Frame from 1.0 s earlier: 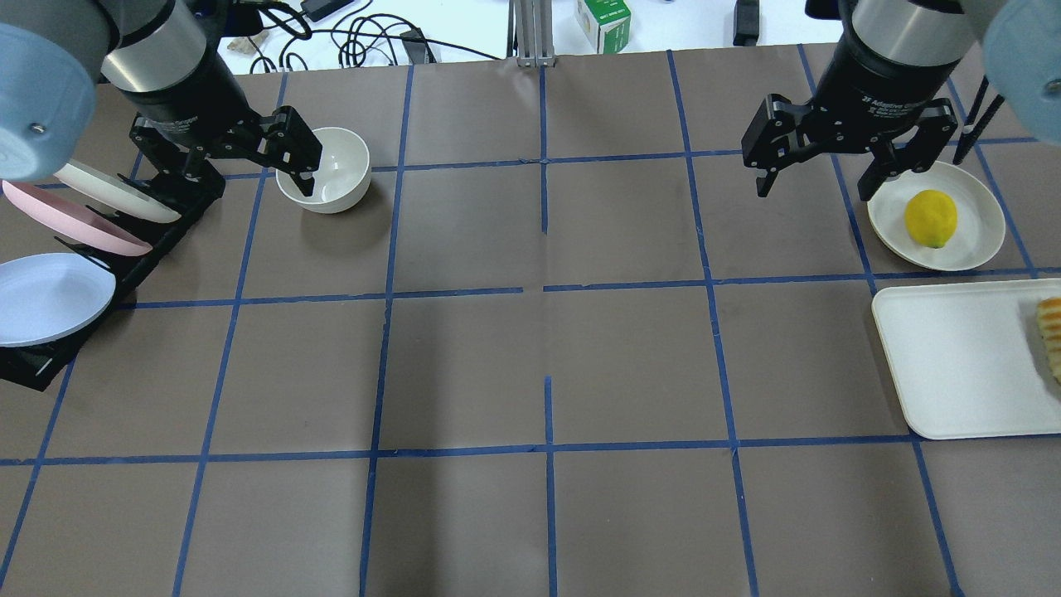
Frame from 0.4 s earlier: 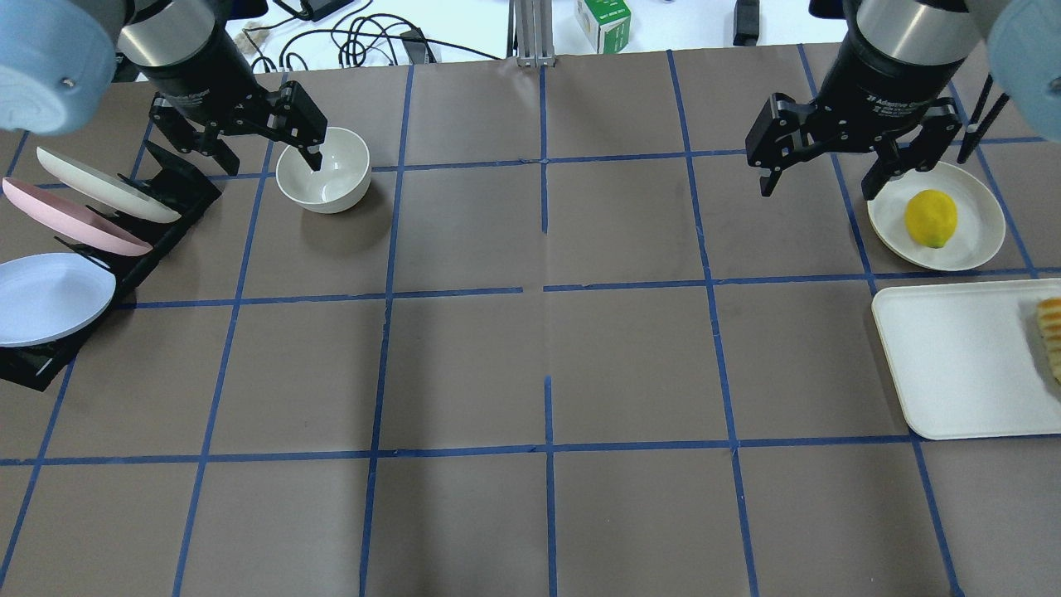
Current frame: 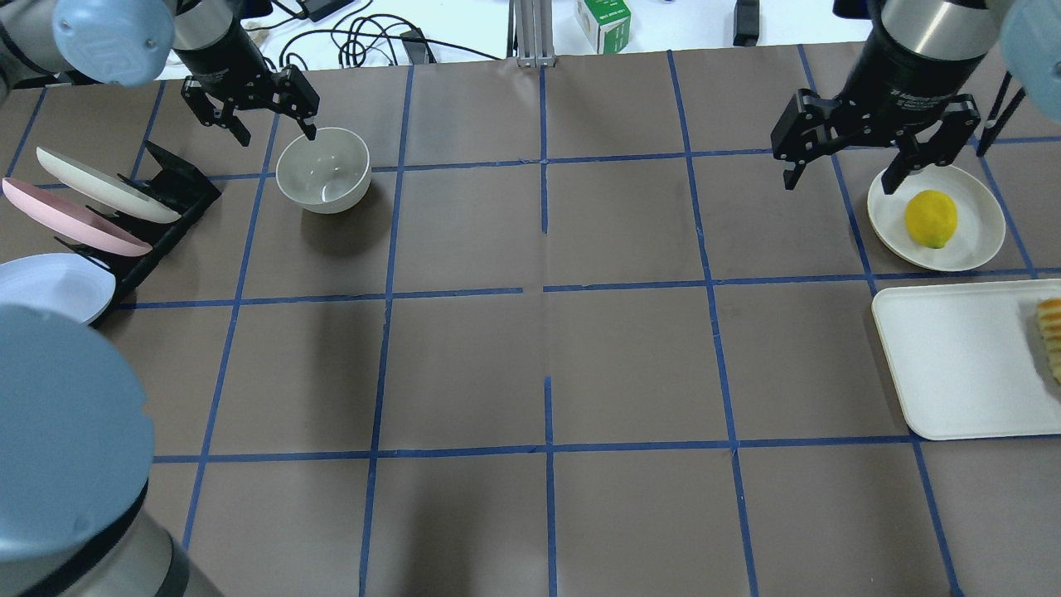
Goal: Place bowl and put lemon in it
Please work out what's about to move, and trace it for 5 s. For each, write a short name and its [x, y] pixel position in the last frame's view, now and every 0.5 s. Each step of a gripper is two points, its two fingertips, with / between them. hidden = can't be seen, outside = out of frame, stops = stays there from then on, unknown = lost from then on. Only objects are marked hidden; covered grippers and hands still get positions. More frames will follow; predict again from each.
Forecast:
white bowl: [323, 171] [323, 171] [323, 171] [323, 168] [365, 170] [465, 181] [526, 236] [550, 254] [541, 258] stops
yellow lemon: [930, 217] [930, 217] [930, 217] [930, 217] [934, 218] [942, 220] [945, 204] [866, 191] [743, 197] [640, 206] [584, 225]
robot's left gripper: [250, 142]/[311, 136] [251, 164]/[300, 162] [269, 178]/[313, 174] [293, 179]/[296, 179] [302, 167]/[302, 167] [423, 198]/[423, 198] [485, 253]/[485, 253] [506, 266]/[506, 266] [453, 251]/[484, 247] [340, 197]/[412, 195] [267, 180]/[347, 180]
robot's right gripper: [791, 184]/[881, 188] [897, 158]/[977, 161] [919, 170]/[989, 170] [911, 198]/[976, 197] [907, 217]/[968, 215] [922, 223]/[966, 220] [939, 208]/[981, 204] [841, 193]/[885, 191] [712, 201]/[756, 200] [618, 208]/[660, 205] [544, 227]/[582, 226]

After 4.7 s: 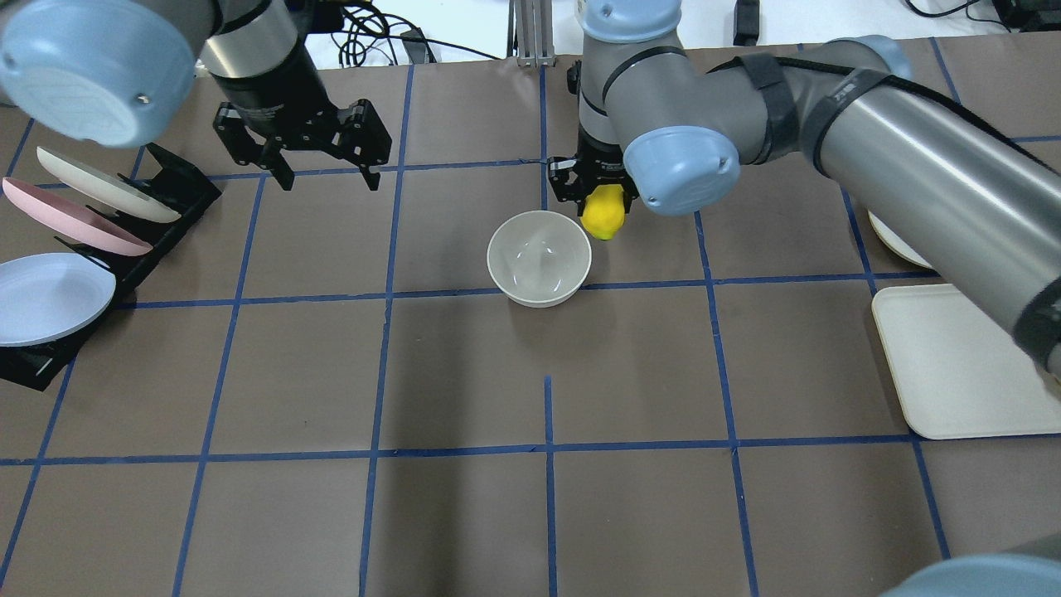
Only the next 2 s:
yellow lemon: [603, 209] [572, 235] [541, 259] stops
robot's left gripper: [299, 186]/[376, 185] [262, 175]/[342, 175] [252, 185]/[333, 185] stops
robot's right gripper: [585, 212]/[625, 210] [530, 237]/[567, 238] [524, 259]/[560, 260] [521, 264]/[559, 265] [518, 250]/[578, 251]

